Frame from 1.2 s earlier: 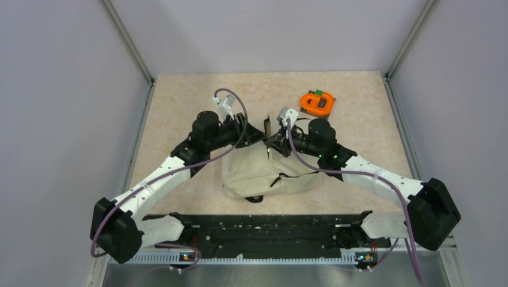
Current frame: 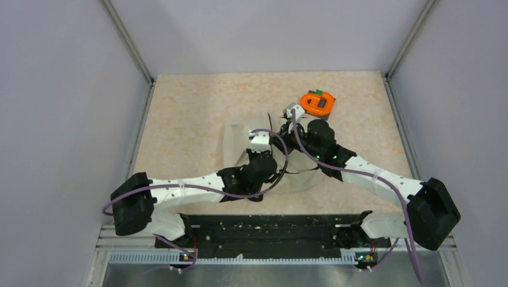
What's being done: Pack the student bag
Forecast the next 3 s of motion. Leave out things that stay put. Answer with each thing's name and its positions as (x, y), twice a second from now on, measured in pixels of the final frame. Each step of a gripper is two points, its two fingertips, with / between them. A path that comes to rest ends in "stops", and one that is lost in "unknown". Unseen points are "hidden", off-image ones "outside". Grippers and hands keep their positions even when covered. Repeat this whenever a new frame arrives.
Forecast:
robot's left gripper: (269, 152)/(270, 152) (268, 164)/(268, 164) (268, 168)/(268, 168) (267, 168)/(267, 168) (255, 170)/(274, 177) (232, 134)/(253, 135) (172, 121)/(194, 112)
robot's right gripper: (269, 137)/(269, 137) (266, 131)/(266, 131) (265, 113)/(266, 113) (261, 112)/(261, 112) (258, 111)/(270, 104) (302, 96)/(320, 92) (359, 103)/(382, 107)

